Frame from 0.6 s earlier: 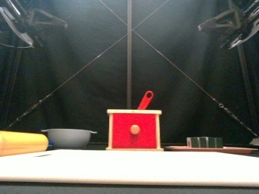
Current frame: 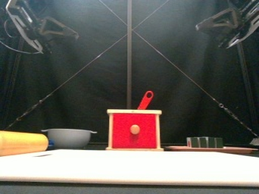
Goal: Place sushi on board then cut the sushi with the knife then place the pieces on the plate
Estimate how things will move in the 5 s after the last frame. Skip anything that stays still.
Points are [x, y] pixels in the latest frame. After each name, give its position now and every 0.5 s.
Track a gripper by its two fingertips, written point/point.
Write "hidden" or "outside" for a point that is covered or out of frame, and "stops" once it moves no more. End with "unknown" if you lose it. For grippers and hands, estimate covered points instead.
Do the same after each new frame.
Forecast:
green toy sushi roll: [205, 142] [205, 142] [205, 142] [205, 142] [205, 142] [205, 142] [203, 135] [201, 122] [198, 110] [196, 104] [194, 99]
left gripper: [77, 35]/[77, 37] [81, 46]/[83, 51] [84, 55]/[88, 64] [83, 57]/[89, 70] [81, 59]/[88, 72] [80, 62]/[86, 75] [79, 64]/[86, 76] [79, 65]/[85, 78] [79, 67]/[84, 80] [78, 69]/[84, 81] [77, 70]/[83, 82]
right gripper: [197, 26]/[197, 28] [190, 60]/[191, 62] [188, 91]/[189, 92] [200, 115]/[197, 112] [206, 134]/[202, 129] [211, 144]/[206, 140] [210, 138]/[206, 135] [205, 124]/[203, 122] [200, 110]/[201, 109] [198, 100]/[199, 102] [195, 92]/[197, 97]

